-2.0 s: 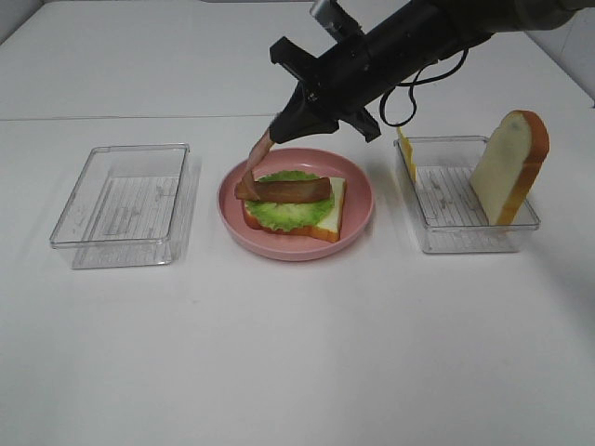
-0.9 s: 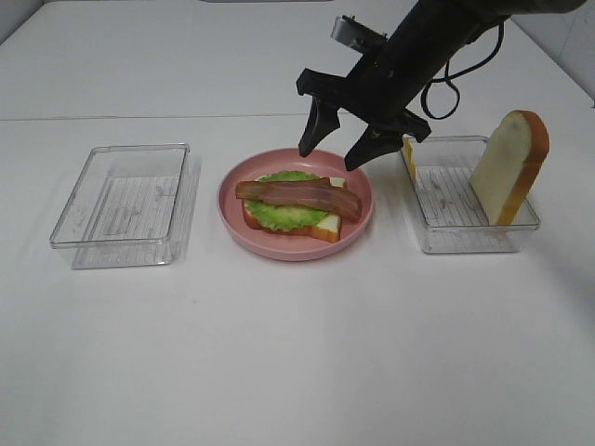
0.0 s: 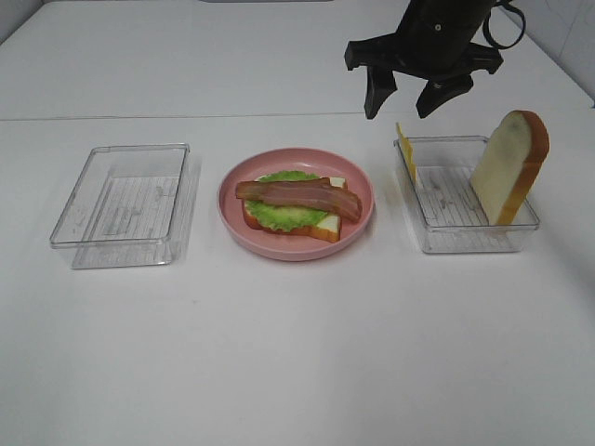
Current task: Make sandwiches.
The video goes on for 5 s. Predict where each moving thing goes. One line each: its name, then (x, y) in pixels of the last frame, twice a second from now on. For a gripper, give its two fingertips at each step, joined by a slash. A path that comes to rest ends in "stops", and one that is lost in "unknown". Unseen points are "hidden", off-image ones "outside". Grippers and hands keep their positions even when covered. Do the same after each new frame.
yellow cheese slice: (406, 154) (406, 154) (408, 155) (414, 156) (393, 120) (321, 108) (264, 147) (269, 182) (284, 189) (290, 199) (290, 199)
black robot gripper: (370, 118)/(422, 117) (377, 133)/(423, 128) (395, 151)/(425, 144) (413, 154)/(421, 151) (392, 113)/(398, 110) (320, 99)/(327, 96) (262, 137)/(268, 137) (276, 169)/(282, 169) (300, 163)/(314, 160) (330, 133)/(373, 126) (392, 123)/(441, 119)

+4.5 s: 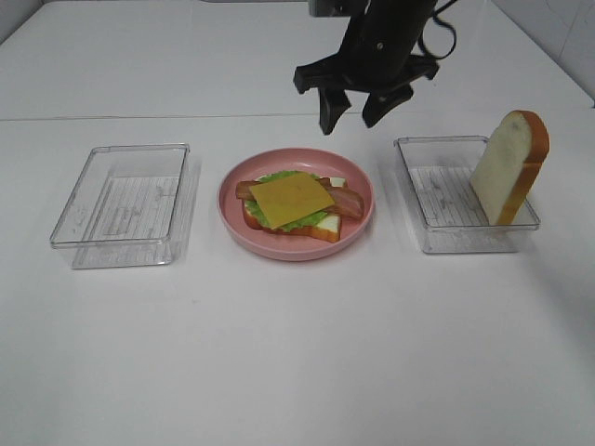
white bread slice: (509, 168) (509, 168) (509, 168) (509, 168) (510, 168) (496, 148) (437, 103) (331, 114) (288, 140) (285, 159) (288, 167)
black robot gripper: (326, 134)/(368, 126) (388, 124)/(437, 120) (449, 113)/(505, 113) (499, 114)/(558, 115) (504, 145)/(548, 141) (502, 123)/(530, 115) (449, 76)/(479, 73) (348, 88)/(375, 95) (307, 117)/(332, 129) (305, 137)/(328, 150) (303, 141)/(335, 167)

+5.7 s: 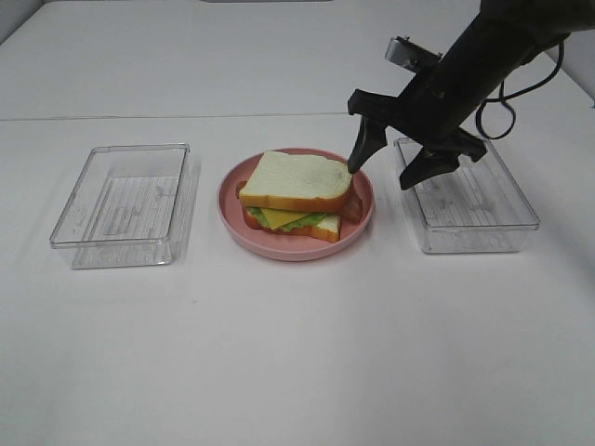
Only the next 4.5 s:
black robot gripper: (351, 172)/(403, 188) (451, 142)/(511, 138) (581, 65)/(593, 63) outside outside outside outside outside outside outside

